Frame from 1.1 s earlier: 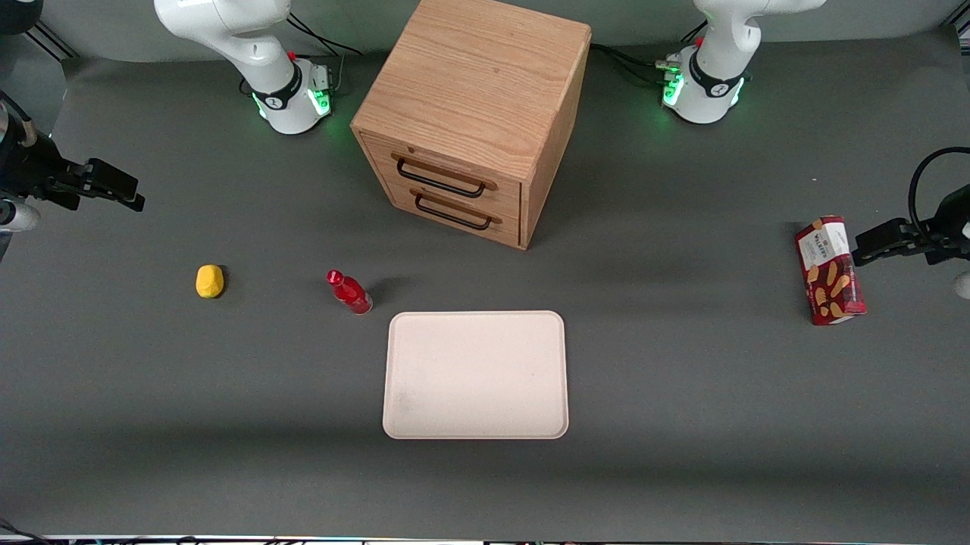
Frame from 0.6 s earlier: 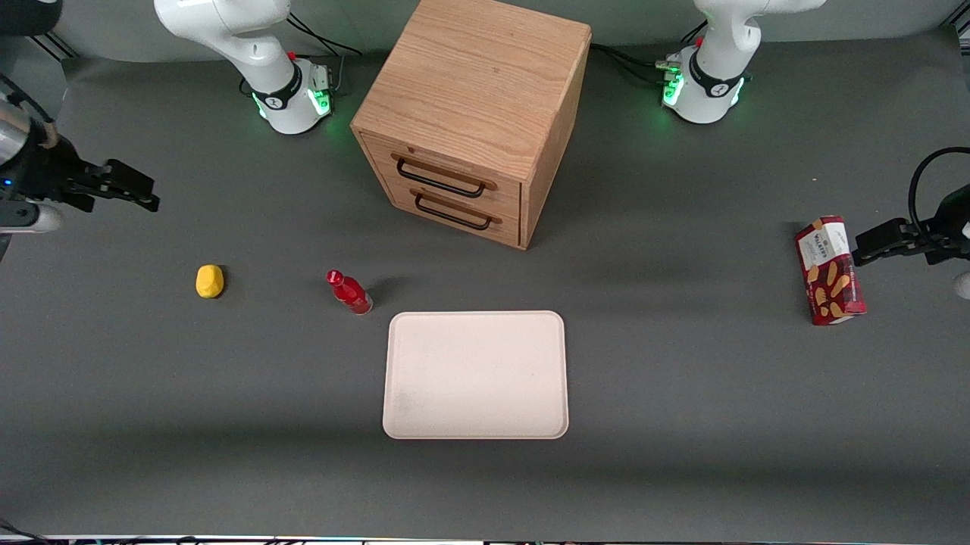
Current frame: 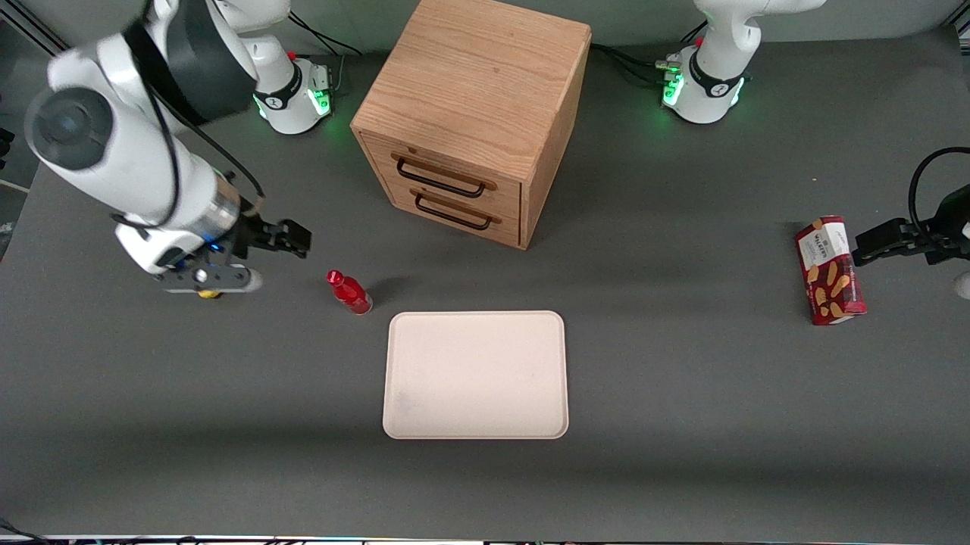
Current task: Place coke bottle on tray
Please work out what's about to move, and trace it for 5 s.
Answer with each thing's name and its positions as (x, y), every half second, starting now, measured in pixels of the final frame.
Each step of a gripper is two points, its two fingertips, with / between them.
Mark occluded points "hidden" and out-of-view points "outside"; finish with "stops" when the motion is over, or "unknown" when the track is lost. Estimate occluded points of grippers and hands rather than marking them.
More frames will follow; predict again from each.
red coke bottle: (350, 292) (350, 292) (350, 292) (350, 292) (340, 292) (328, 291) (316, 291) (288, 278) (289, 289) (327, 337) (377, 396)
gripper: (246, 253)/(301, 252) (297, 289)/(343, 289) (313, 284)/(357, 283) (317, 280)/(359, 279) (331, 283)/(348, 282) (331, 284)/(347, 284) (300, 277)/(318, 276) (254, 252)/(275, 250) (252, 268)/(273, 266) (295, 326)/(315, 324) (359, 384)/(378, 380)

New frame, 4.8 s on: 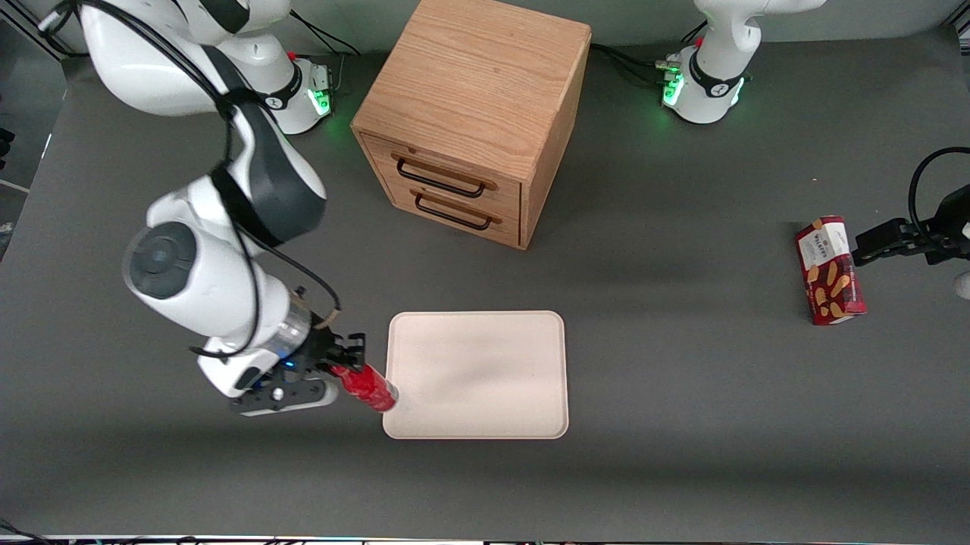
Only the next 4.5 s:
red coke bottle: (365, 386) (399, 415) (402, 415) (399, 410) stops
gripper: (339, 370)/(358, 367) (376, 401)/(393, 397) (380, 402)/(397, 398) (380, 397)/(397, 393) (366, 397)/(406, 386) (359, 398)/(406, 386) (296, 342)/(350, 334) (173, 236)/(226, 239) (117, 184)/(170, 186) (110, 190)/(165, 192)

